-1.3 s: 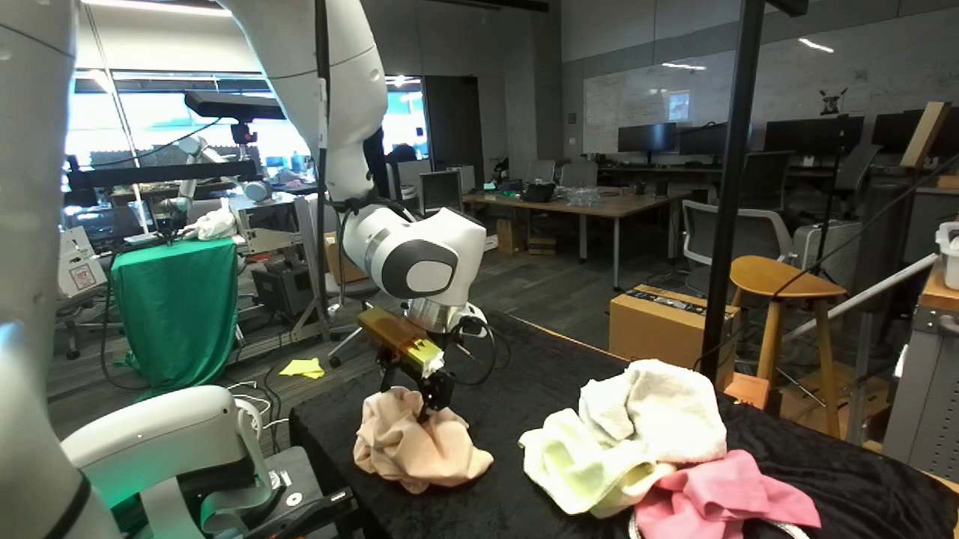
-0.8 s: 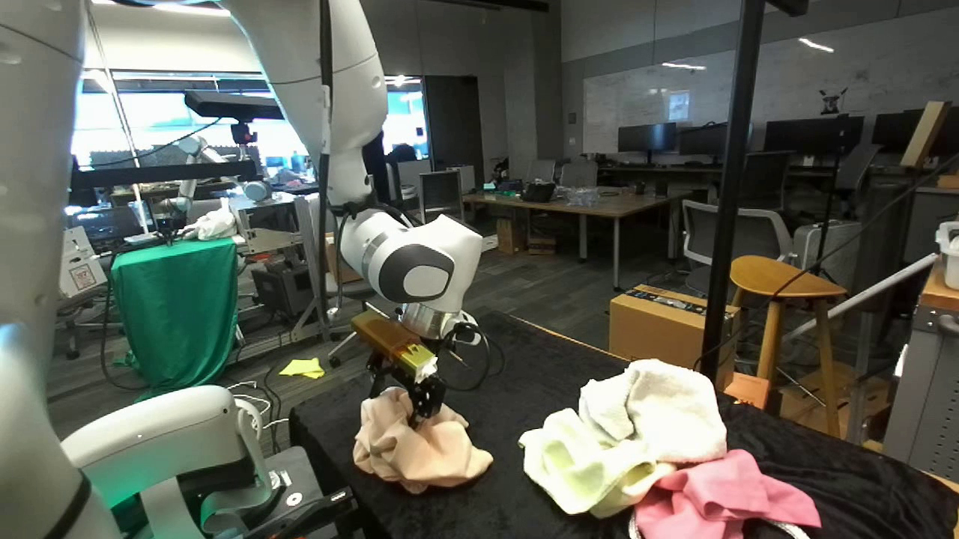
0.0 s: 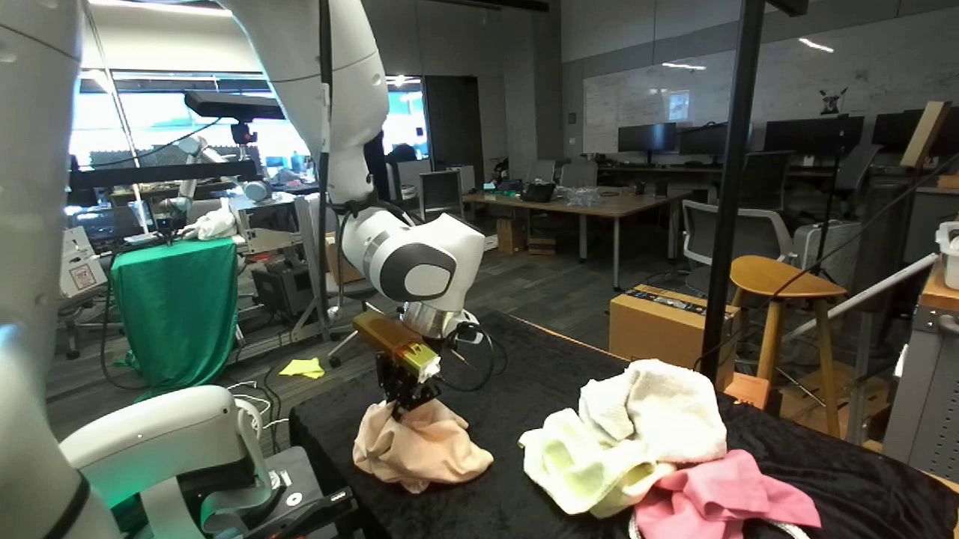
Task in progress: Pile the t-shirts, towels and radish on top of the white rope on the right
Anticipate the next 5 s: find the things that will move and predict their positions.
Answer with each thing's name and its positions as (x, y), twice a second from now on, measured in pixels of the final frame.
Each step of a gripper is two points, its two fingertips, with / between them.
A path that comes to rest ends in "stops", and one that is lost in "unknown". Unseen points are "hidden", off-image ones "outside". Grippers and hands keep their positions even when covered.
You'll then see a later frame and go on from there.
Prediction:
peach towel: (420, 446) (432, 431) (495, 393) (575, 361) (621, 390) (639, 435) stops
gripper: (394, 420)/(388, 415) (421, 391)/(418, 388) (480, 337)/(477, 334) (558, 296)/(554, 293) (619, 321)/(615, 317) (643, 428)/(639, 424) (649, 414)/(640, 406) (632, 380)/(600, 356) (604, 328)/(556, 306) (536, 285)/(478, 267) (506, 273)/(438, 256)

